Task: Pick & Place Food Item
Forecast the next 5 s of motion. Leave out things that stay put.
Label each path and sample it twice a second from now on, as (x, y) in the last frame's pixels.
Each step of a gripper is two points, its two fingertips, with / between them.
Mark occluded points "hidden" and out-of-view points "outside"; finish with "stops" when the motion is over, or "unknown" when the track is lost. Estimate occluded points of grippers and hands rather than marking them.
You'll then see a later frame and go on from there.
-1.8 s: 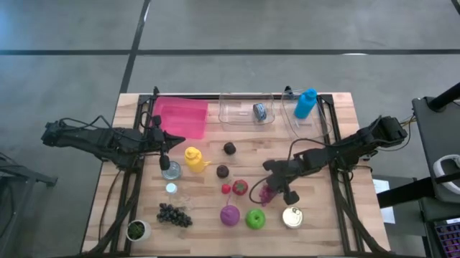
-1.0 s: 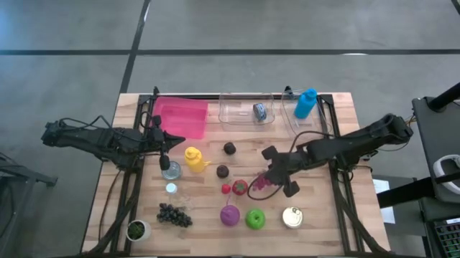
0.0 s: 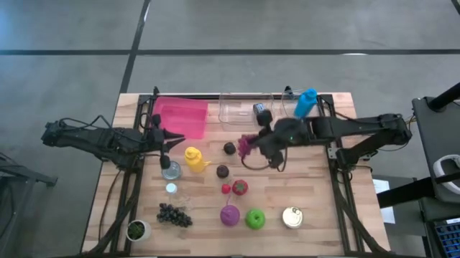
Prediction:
red grape bunch: (247, 146) (236, 135) (224, 123) (213, 112) (215, 110) (216, 108) (217, 108) (215, 108) (213, 109) (204, 108) (178, 97)
robot's left gripper: (185, 136)/(186, 139) (179, 118)/(182, 124) (186, 107)/(190, 113) (203, 109)/(206, 115) (212, 111)/(214, 117) (211, 112)/(213, 117) (212, 115)/(212, 115) (209, 111)/(209, 111) (209, 111)/(209, 111) (198, 103)/(198, 103) (169, 91)/(169, 91)
robot's right gripper: (248, 140)/(248, 140) (234, 118)/(234, 117) (220, 106)/(220, 105) (214, 107)/(214, 107) (214, 108)/(214, 108) (214, 109)/(213, 108) (213, 109)/(213, 108) (213, 109)/(213, 108) (214, 111)/(212, 107) (218, 113)/(216, 104) (230, 110)/(229, 102)

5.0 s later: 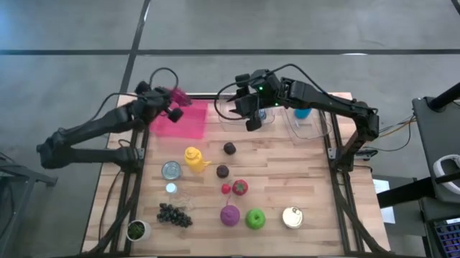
red grape bunch: (178, 97) (165, 93) (166, 99) (168, 104) (171, 109) (174, 115) stops
robot's left gripper: (169, 91)/(169, 91) (160, 88)/(160, 88) (172, 91)/(172, 91) (174, 96)/(174, 96) (170, 97)/(173, 98) (168, 94)/(173, 96) (158, 89)/(163, 91) (169, 97)/(170, 98) (179, 111)/(179, 111) (185, 129)/(185, 129) (185, 130)/(185, 131)
robot's right gripper: (230, 110)/(229, 102) (230, 110)/(228, 103) (230, 110)/(228, 103) (230, 110)/(228, 104) (230, 110)/(228, 104) (230, 110)/(228, 104) (231, 114)/(229, 110) (239, 125)/(239, 124) (248, 146)/(248, 146) (254, 166)/(254, 166) (251, 171)/(251, 171)

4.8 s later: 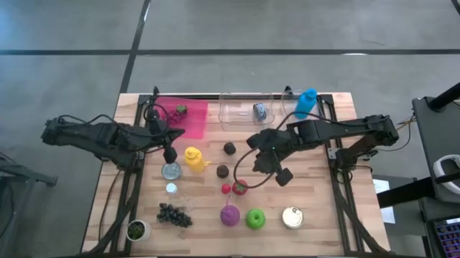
robot's right gripper: (254, 171)/(254, 171) (250, 172)/(249, 170) (245, 181)/(240, 174) (241, 191)/(234, 184) (236, 200)/(230, 193) (235, 208)/(227, 202) (233, 213)/(226, 207) (235, 219)/(228, 214) stops

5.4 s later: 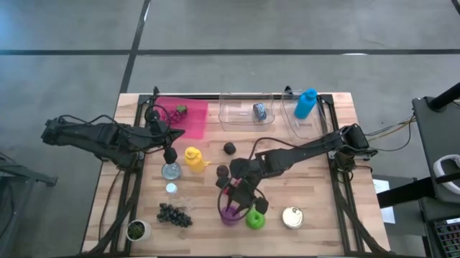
purple squeeze bottle: (230, 215) (230, 215) (230, 215) (230, 215) (230, 215) (230, 215) (232, 214) (235, 199) (242, 184) (249, 169) (258, 153)
robot's right gripper: (233, 216)/(227, 212) (233, 216)/(227, 212) (232, 215)/(228, 213) (232, 215)/(228, 213) (231, 215)/(228, 213) (232, 215)/(229, 213) (234, 213)/(231, 211) (242, 197)/(239, 194) (249, 176)/(246, 173) (254, 162)/(252, 159) (263, 148)/(261, 144)

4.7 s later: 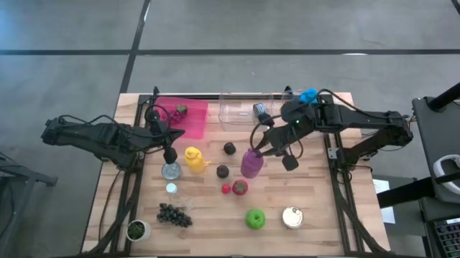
purple squeeze bottle: (252, 163) (261, 146) (270, 130) (278, 118) (284, 110) (291, 103) (297, 101) (297, 102) (295, 104) (295, 105) (296, 108)
robot's right gripper: (256, 156)/(255, 152) (266, 142)/(265, 138) (277, 119)/(277, 115) (284, 105)/(285, 103) (289, 99)/(291, 97) (296, 91)/(298, 89) (300, 91)/(303, 89) (296, 92)/(299, 90) (295, 96)/(298, 95) stops

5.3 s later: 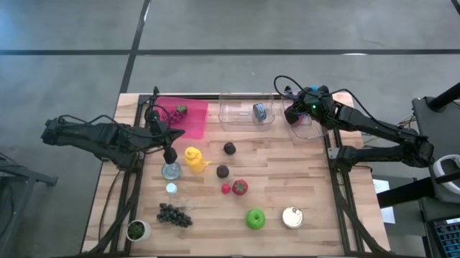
robot's right gripper: (292, 99)/(298, 95) (294, 98)/(300, 93) (302, 111)/(305, 109) (300, 121)/(300, 121) (300, 118)/(300, 118) (294, 114)/(294, 114) (291, 107)/(291, 107) (289, 107)/(289, 107) (272, 120)/(272, 120) stops

